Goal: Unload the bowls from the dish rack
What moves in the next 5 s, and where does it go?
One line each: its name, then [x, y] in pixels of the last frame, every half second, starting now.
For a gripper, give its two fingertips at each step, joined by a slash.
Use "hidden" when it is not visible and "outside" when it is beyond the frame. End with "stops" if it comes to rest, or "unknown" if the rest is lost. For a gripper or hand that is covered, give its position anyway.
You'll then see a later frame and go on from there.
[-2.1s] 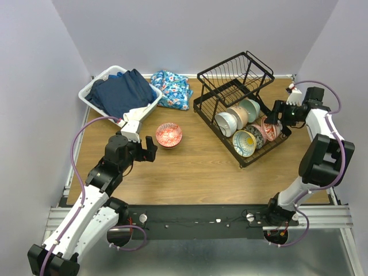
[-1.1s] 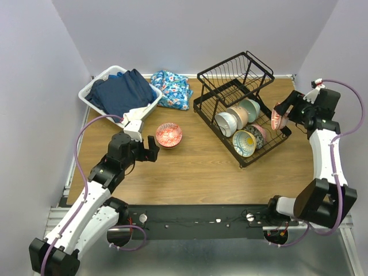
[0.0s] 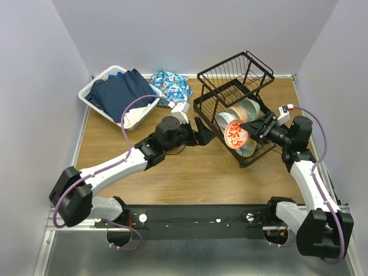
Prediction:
orange and white floral bowl: [237, 134] [233, 136] [232, 138] [219, 139] [189, 137] [169, 135] stops
robot's left gripper: [200, 133]/[215, 133] [216, 137]/[229, 136] [226, 139]/[226, 139] [214, 142]/[214, 142] [172, 135]/[172, 135] [157, 134]/[157, 134] [160, 133]/[161, 133] [156, 130]/[165, 130] [152, 133]/[160, 132] [139, 139]/[151, 139] [133, 139]/[151, 141]
robot's right gripper: [241, 125]/[245, 131] [237, 127]/[239, 133] [236, 128]/[238, 134] [235, 129]/[240, 134] [236, 131]/[245, 134] [236, 132]/[246, 135] [237, 133]/[247, 136] [237, 132]/[248, 135] [241, 129]/[253, 132] [251, 127]/[269, 129] [252, 127]/[269, 129]

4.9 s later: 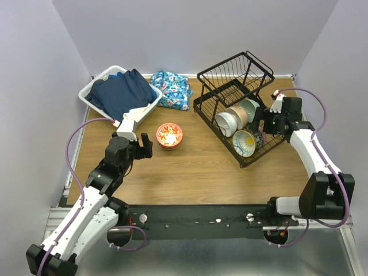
pink bowl with black leaf pattern: [255, 136] [255, 137] [255, 138] [255, 138] [255, 137] [256, 137] [259, 136] [261, 132] [262, 126] [251, 126] [239, 133]
robot's left gripper: [133, 141]/[151, 142] [133, 138]/[152, 140] [133, 137]/[151, 139] [133, 137]/[152, 139] [134, 137]/[152, 139] [134, 137]/[153, 139] [134, 137]/[153, 139] [135, 138]/[153, 140] [137, 137]/[155, 140] [152, 137]/[168, 137] [185, 129]/[200, 130]
robot's right gripper: [250, 127]/[268, 128] [251, 129]/[266, 132] [246, 129]/[259, 132] [249, 129]/[262, 131] [250, 129]/[265, 131] [247, 132]/[260, 133] [250, 130]/[261, 131] [254, 125]/[267, 126] [260, 117]/[273, 120] [250, 119]/[260, 124] [242, 126]/[247, 131]

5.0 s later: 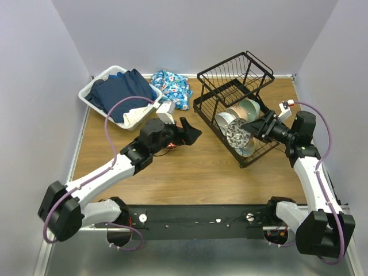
pink bowl with black leaf pattern: [239, 133] [233, 137] [233, 137] [223, 137] [193, 138] [149, 148] [141, 151] stops
robot's left gripper: [185, 129]/[200, 130] [213, 130]/[227, 131] [223, 134]/[227, 134] [220, 138]/[220, 138] [180, 134]/[180, 134] [133, 150]/[133, 150] [133, 160]/[133, 160] [131, 155]/[135, 152] [121, 148]/[136, 140] [113, 143]/[132, 137] [113, 146]/[132, 142]
robot's right gripper: [242, 126]/[247, 131] [237, 129]/[240, 133] [237, 129]/[240, 133] [236, 130]/[241, 135] [238, 130]/[246, 132] [238, 127]/[247, 129] [238, 128]/[249, 129] [243, 130]/[257, 131] [247, 133]/[264, 135] [242, 136]/[257, 138] [238, 137]/[251, 140]

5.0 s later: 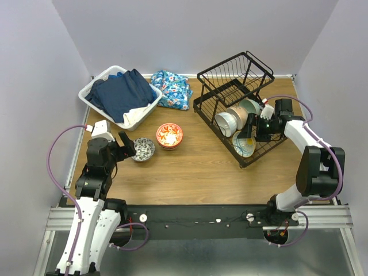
yellow and blue patterned bowl: [244, 143] [245, 144] [249, 143] [250, 136] [242, 131] [232, 134] [230, 136] [228, 137] [207, 138] [160, 137] [140, 147]
robot's left gripper: [113, 146]/[132, 142] [115, 145]/[135, 141] [121, 145]/[140, 143] [136, 142]/[154, 140] [161, 134]/[177, 135] [192, 129]/[208, 131] [209, 132]/[220, 133] [221, 133]/[221, 133] [198, 133]/[198, 133] [146, 137]/[146, 137] [129, 153]/[129, 153]
robot's right gripper: [238, 137]/[251, 140] [239, 137]/[250, 139] [243, 137]/[255, 139] [247, 130]/[259, 133] [241, 125]/[248, 129] [234, 127]/[237, 131] [233, 129]/[236, 133] [234, 128]/[237, 132] [233, 128]/[238, 131] [232, 129]/[239, 132] [232, 126]/[240, 129]

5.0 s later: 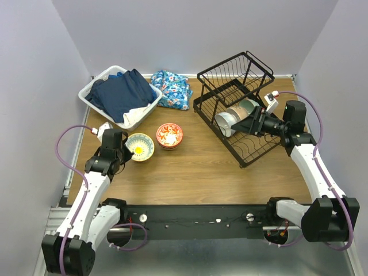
robot's left gripper: [129, 152]/[129, 152] [132, 152]/[132, 152] [128, 152]/[134, 147] [121, 151]/[136, 143] [121, 147]/[139, 143] [122, 144]/[140, 141] [122, 144]/[140, 141] [120, 143]/[138, 141] stops
robot's right gripper: [232, 126]/[240, 129] [232, 127]/[240, 129] [234, 127]/[245, 129] [240, 121]/[255, 122] [248, 111]/[264, 113] [253, 111]/[266, 111] [253, 108]/[264, 106] [251, 109]/[260, 107] stops

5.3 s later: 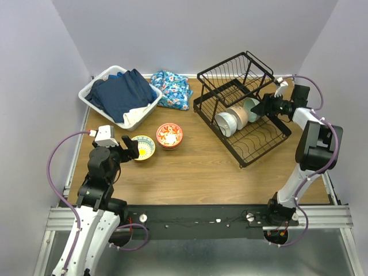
pale green bowl: [252, 110] [259, 111] [265, 114] [255, 116] [236, 125] [227, 132] [224, 135] [221, 137] [212, 146] [202, 158] [193, 167]
robot's left gripper: [118, 143]/[136, 140] [118, 143]/[136, 140] [128, 144]/[145, 141] [148, 134]/[165, 134] [174, 130]/[191, 131] [193, 133]/[209, 132] [209, 134]/[217, 133] [215, 135]/[215, 135] [191, 142]/[191, 142] [176, 166]/[176, 166] [184, 164]/[184, 164]
robot's right gripper: [251, 110]/[261, 108] [256, 107]/[267, 105] [264, 113]/[276, 118] [255, 112]/[266, 119] [239, 121]/[246, 125] [231, 130]/[235, 134] [230, 131]/[232, 135] [230, 132]/[232, 136] [230, 127]/[237, 128] [232, 127]/[242, 128] [232, 128]/[242, 129]

